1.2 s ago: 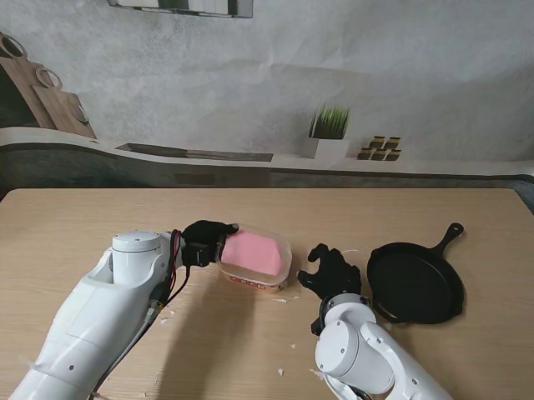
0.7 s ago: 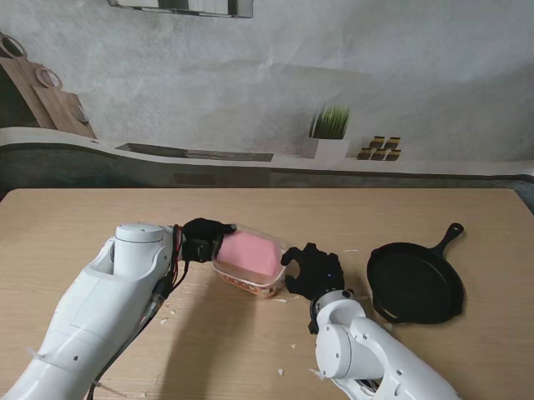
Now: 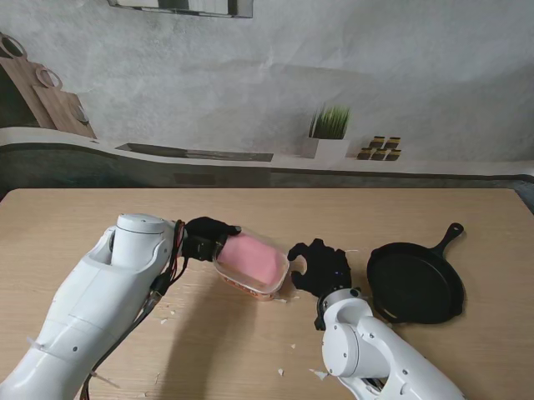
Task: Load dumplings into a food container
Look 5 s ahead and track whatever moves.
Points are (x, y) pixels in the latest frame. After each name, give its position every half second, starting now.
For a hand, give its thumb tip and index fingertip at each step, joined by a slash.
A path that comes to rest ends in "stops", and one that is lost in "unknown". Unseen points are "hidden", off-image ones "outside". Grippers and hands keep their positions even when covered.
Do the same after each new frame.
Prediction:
left robot hand: (224, 242)/(240, 229) (221, 241)/(238, 228) (218, 239)/(235, 226) (216, 244)/(233, 224) (212, 246)/(231, 227) (215, 249)/(234, 234) (224, 241)/(229, 233) (225, 246)/(236, 228) (224, 252)/(234, 234) (226, 255)/(235, 237) (225, 258)/(234, 240)
right robot hand: (294, 273)/(290, 258) (294, 273)/(290, 257) (295, 273)/(291, 257) (295, 273)/(290, 257) (295, 273)/(290, 258) (295, 273)/(291, 258) (285, 275)/(288, 252) (276, 279)/(283, 250) (271, 276)/(280, 249) (270, 277)/(279, 253) (271, 280)/(280, 255)

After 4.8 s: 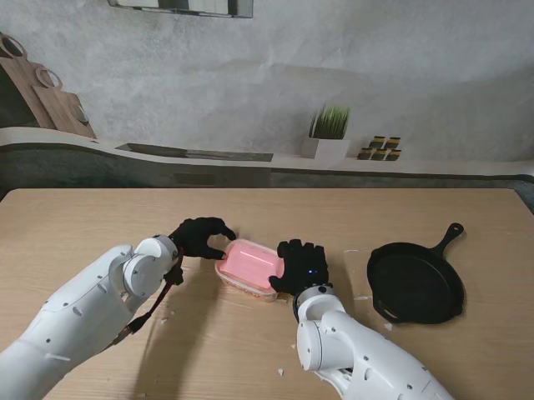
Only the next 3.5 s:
left robot hand: (225, 256)/(234, 238) (225, 261)/(233, 241) (225, 262)/(232, 243) (226, 254)/(232, 233) (223, 260)/(226, 230) (222, 281)/(219, 243) (222, 297)/(218, 258) (222, 302)/(218, 262)
right robot hand: (270, 278)/(279, 254) (272, 281)/(281, 256) (272, 282)/(282, 255) (273, 279)/(282, 249) (282, 284)/(286, 249) (293, 296)/(291, 260) (295, 304)/(292, 268) (294, 306)/(290, 270)

